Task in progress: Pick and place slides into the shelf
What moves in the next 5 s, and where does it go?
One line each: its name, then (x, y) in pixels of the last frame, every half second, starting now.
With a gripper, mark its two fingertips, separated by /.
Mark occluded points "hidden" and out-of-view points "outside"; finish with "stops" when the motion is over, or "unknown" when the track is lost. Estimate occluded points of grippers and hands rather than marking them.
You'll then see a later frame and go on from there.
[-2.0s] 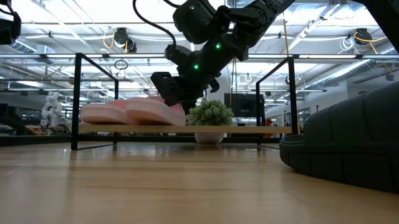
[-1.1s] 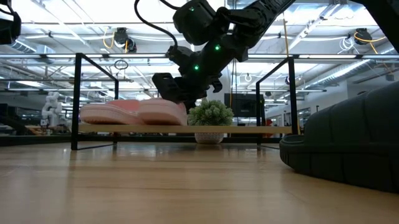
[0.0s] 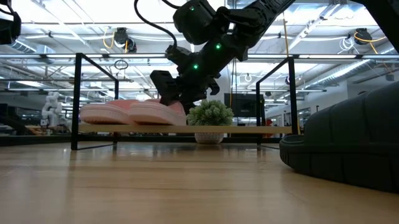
robot's right gripper: (164, 114)/(179, 112) (164, 114)/(179, 112) (160, 109)/(175, 109) (155, 84)/(170, 87) (169, 15)/(176, 29) outside/(225, 10) outside outside outside outside outside

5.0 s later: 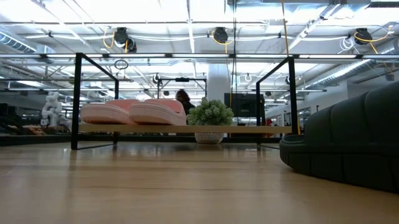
black slide: (360, 142) (360, 142) (360, 142) (360, 142) (360, 142) (360, 142) (360, 142) (360, 142) (361, 142) (360, 142) (352, 141)
robot's left gripper: outside outside outside outside outside outside outside (385, 81)/outside (374, 104)/outside (354, 121)/(383, 109) (368, 116)/(369, 116)

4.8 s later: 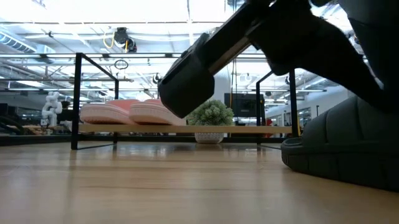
black slide: (359, 142) (342, 140) (325, 138) (317, 139) (324, 146) stops
robot's left gripper: (364, 116)/(370, 114) (348, 120)/(348, 120) (306, 127)/(306, 127) (279, 87)/(279, 87) (286, 86)/(286, 86) (320, 51)/(320, 50) (352, 27)/(354, 25) (368, 36)/(371, 34) (301, 81)/(349, 56) (277, 106)/(319, 90) (260, 114)/(293, 104)

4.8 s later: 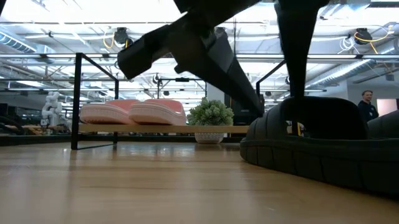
black slide: (325, 147) (325, 147) (327, 146) (328, 146) (324, 145) (320, 145) (298, 11) (248, 39) (231, 67) (216, 90) (212, 95)
robot's left gripper: (263, 113)/(298, 102) (258, 114)/(289, 105) (266, 125)/(297, 117) (258, 135)/(285, 129) (259, 145)/(278, 141) (273, 136)/(273, 136) (259, 37)/(259, 37) (228, 47)/(228, 47) (211, 67)/(211, 67) (196, 91)/(196, 91) (195, 94)/(195, 94)

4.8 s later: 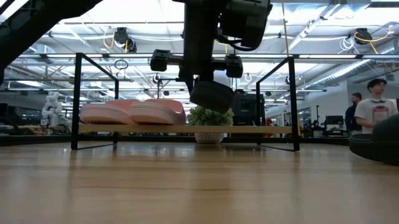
black slide: (212, 95) (213, 96) (208, 110) (208, 110) (207, 111) (206, 111) (205, 112) (205, 112) (205, 112) (202, 113) (201, 113)
robot's left gripper: (195, 93)/(195, 93) (196, 95)/(196, 95) (190, 108)/(190, 108) (188, 109)/(190, 110) (185, 110)/(192, 111) (184, 110)/(191, 112) (184, 111)/(191, 112) (185, 111)/(193, 112) (185, 111)/(193, 112) (186, 106)/(193, 108) (187, 105)/(195, 106)

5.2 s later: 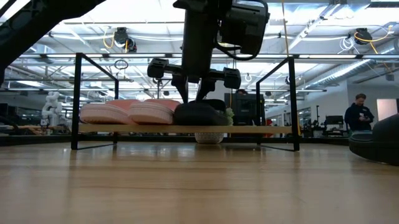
black slide: (387, 141) (387, 141) (387, 141) (387, 141) (387, 141) (387, 141) (387, 141) (387, 141) (386, 141) (381, 124) (370, 57)
robot's left gripper: (187, 106)/(194, 107) (188, 105)/(195, 106) (200, 89)/(208, 89) (211, 64)/(221, 63) outside outside outside stops
robot's right gripper: outside outside outside outside outside outside outside outside outside outside (369, 33)/(368, 32)

